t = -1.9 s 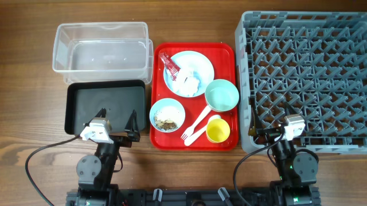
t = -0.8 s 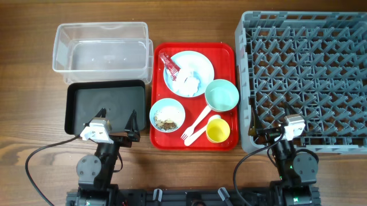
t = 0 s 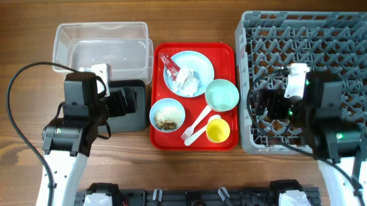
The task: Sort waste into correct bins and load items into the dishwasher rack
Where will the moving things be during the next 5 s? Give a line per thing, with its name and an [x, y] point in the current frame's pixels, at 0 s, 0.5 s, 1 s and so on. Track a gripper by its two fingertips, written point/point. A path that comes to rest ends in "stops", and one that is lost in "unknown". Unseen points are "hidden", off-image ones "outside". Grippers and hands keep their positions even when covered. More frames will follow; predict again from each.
red wrapper: [173, 68] hidden hidden [174, 68] hidden [179, 67] [179, 68] [178, 68] [181, 69] [181, 70] [149, 53]
twisted white napkin: [182, 78] [185, 77] [176, 75] [130, 67] [112, 64] stops
robot's left gripper: [106, 95]/[135, 92] [163, 69]/[187, 74] [178, 74]/[178, 74] [112, 50]/[127, 47] [166, 75]/[183, 71] [171, 75]/[183, 71] [176, 75]/[176, 75] [167, 59]/[193, 51] [176, 68]/[188, 64] [183, 68]/[183, 68] [108, 47]/[124, 38]

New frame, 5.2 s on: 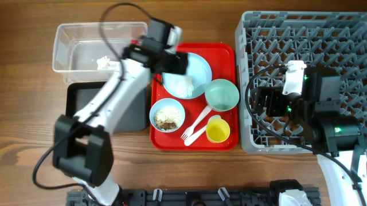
red wrapper: [136, 47] [135, 54] stops
balled white napkin: [185, 86] hidden [119, 59] [116, 55] stops
light blue bowl: [167, 115] [167, 115] [167, 115] [167, 115] [165, 113] [149, 105] [122, 95] [122, 95] [143, 101] [164, 108] [169, 110]
rice and food scraps: [167, 118] [167, 118] [167, 118] [167, 118] [165, 116] [147, 109] [118, 106] [113, 113] [112, 111] stops
robot's left gripper: [165, 59]/[185, 62] [186, 88]/[186, 88] [113, 49]/[130, 47] [178, 108]/[194, 110] [183, 116]/[183, 116] [161, 95]/[161, 95] [126, 91]/[126, 91] [106, 84]/[106, 84] [110, 84]/[110, 84] [183, 110]/[184, 111] [193, 104]/[203, 108]

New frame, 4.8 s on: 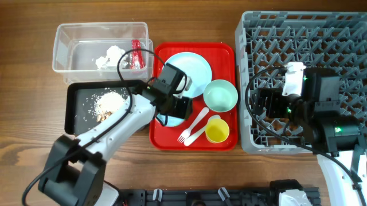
yellow cup: [217, 130] [217, 130] [186, 63] [206, 77] [207, 78] [219, 76] [296, 76] [355, 96] [360, 114] hidden hidden
robot's left gripper: [181, 108]/[193, 111] [202, 129]/[210, 132] [179, 67]/[179, 67] [200, 80]/[200, 80] [202, 81]/[202, 81] [196, 82]/[200, 79] [140, 74]/[149, 72] [138, 77]/[147, 74] [138, 78]/[147, 75] [135, 80]/[148, 76] [135, 82]/[148, 78]
robot's right gripper: [252, 94]/[283, 93] [252, 96]/[283, 95] [248, 86]/[278, 87] [213, 88]/[215, 76] [210, 86]/[212, 77] [210, 81]/[216, 76] [298, 69]/[316, 77] [366, 91]/outside [356, 97]/outside [295, 50]/[321, 57] [220, 79]/[240, 66]

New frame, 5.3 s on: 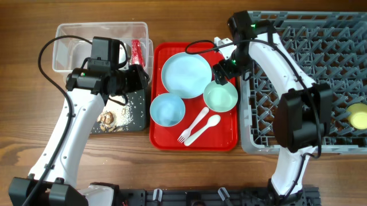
light blue plate: [186, 76] [186, 76] [179, 66] [179, 66] [179, 66] [179, 66] [179, 66] [180, 67] [182, 70] [230, 29] hidden
mint green bowl: [221, 96] [221, 96] [216, 94] [293, 37] hidden [356, 40] hidden hidden [334, 53] [334, 53] hidden
robot's left gripper: [135, 82]/[148, 78] [135, 82]/[148, 78] [135, 82]/[148, 78] [135, 82]/[148, 78] [134, 82]/[148, 78] [134, 80]/[148, 76] [134, 80]/[148, 76] [129, 87]/[147, 81] stops
robot's right gripper: [218, 82]/[237, 71] [218, 91]/[232, 84] [232, 90]/[232, 90] [304, 29]/[304, 29] outside outside [326, 55]/[343, 52] [222, 39]/[238, 35] [202, 73]/[208, 73] [247, 31]/[247, 31] [364, 10]/[364, 10]

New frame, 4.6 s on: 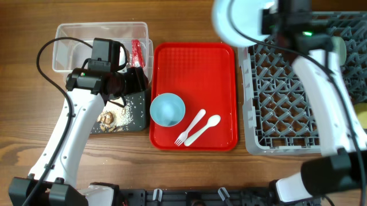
light blue plate: [243, 17] hidden hidden hidden [312, 41] stops
light blue bowl: [167, 110] [167, 110] [167, 110] [167, 110] [164, 112] [162, 112] [188, 76] [239, 21] [290, 20] hidden hidden
robot's left gripper: [128, 87]/[147, 81] [128, 87]/[147, 81] [128, 87]/[147, 81] [113, 98]/[138, 85] [104, 100]/[129, 84] [97, 102]/[121, 84] [92, 104]/[116, 85] stops
robot's right gripper: [284, 10]/[284, 10] [359, 16]/[359, 16] [315, 39]/[339, 37] [223, 51]/[244, 44] [185, 104]/[194, 102] [181, 105]/[193, 102] [181, 108]/[181, 108] [284, 6]/[284, 6] [295, 27]/[296, 27] [283, 43]/[285, 41] [238, 57]/[257, 52]

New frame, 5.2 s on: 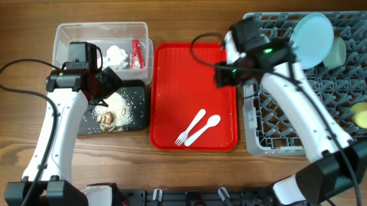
white plastic fork: [190, 128] [190, 128] [190, 128] [190, 128] [190, 128] [190, 128] [190, 128] [190, 128] [190, 128] [190, 128] [197, 119]
white plastic spoon: [203, 130] [203, 130] [203, 130] [210, 128] [221, 119] [242, 99] [262, 102] [256, 122] [256, 122] hidden hidden
robot's right gripper: [214, 82]/[232, 80] [208, 120]/[222, 123] [208, 120]/[221, 124] [211, 114]/[217, 116] [213, 110]/[214, 110] [249, 72]/[249, 72] [257, 84]/[258, 84] [243, 70]/[258, 71] [187, 115]/[204, 116] [186, 124]/[200, 126] [198, 116]/[200, 116]

